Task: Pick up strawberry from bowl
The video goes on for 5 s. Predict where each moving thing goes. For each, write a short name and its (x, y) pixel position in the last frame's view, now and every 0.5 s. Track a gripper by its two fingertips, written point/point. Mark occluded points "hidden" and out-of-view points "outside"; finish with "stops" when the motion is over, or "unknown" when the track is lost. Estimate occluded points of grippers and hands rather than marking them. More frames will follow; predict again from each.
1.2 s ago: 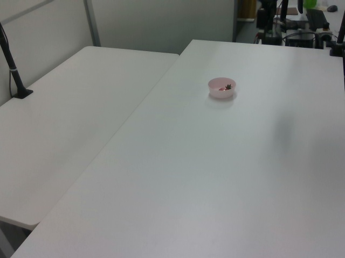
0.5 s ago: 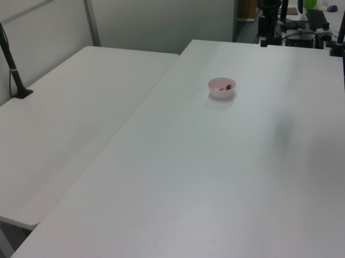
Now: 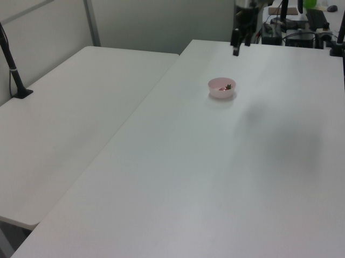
red strawberry: (224, 90) (224, 90) (224, 90) (224, 90) (224, 89) (222, 86) (230, 77) (264, 64) (276, 71) stops
gripper: (247, 47)/(236, 56) (229, 67)/(219, 75) (226, 80)/(219, 88) (224, 89)/(220, 98) (222, 91)/(220, 96) (222, 91)/(220, 96) (220, 73)/(217, 77) (264, 65)/(261, 69) (276, 71)/(273, 77) (271, 47)/(263, 56) (266, 31)/(259, 40)

